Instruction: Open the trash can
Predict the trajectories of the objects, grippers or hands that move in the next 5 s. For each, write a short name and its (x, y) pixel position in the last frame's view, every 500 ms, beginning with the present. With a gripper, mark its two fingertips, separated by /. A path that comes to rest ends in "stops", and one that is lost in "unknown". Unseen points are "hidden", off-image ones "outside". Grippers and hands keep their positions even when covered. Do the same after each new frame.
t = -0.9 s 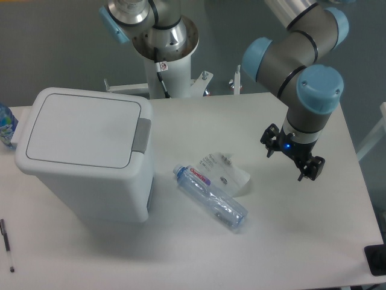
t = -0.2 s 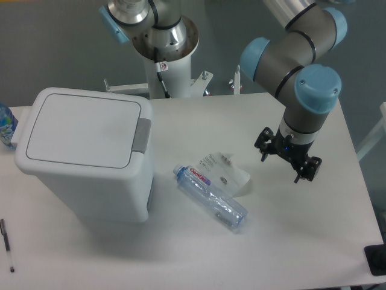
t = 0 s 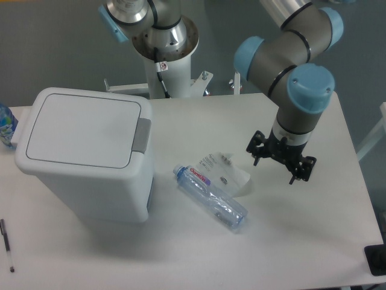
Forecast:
white trash can lid: (84, 130) (84, 130) (84, 130) (84, 130) (84, 130) (84, 130) (84, 130) (84, 130) (84, 130) (77, 127) (47, 110)
gripper: (291, 180)/(258, 163) (273, 188)/(237, 176) (247, 194)/(210, 185) (224, 170)/(186, 159) (202, 154)/(163, 140) (191, 146)/(152, 131) (188, 149)/(149, 135) stops

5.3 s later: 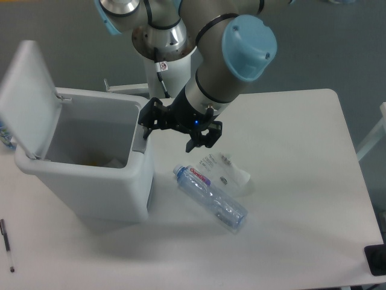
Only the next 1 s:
gripper: (187, 148)/(148, 135) (204, 154)/(164, 141) (250, 153)/(212, 137)

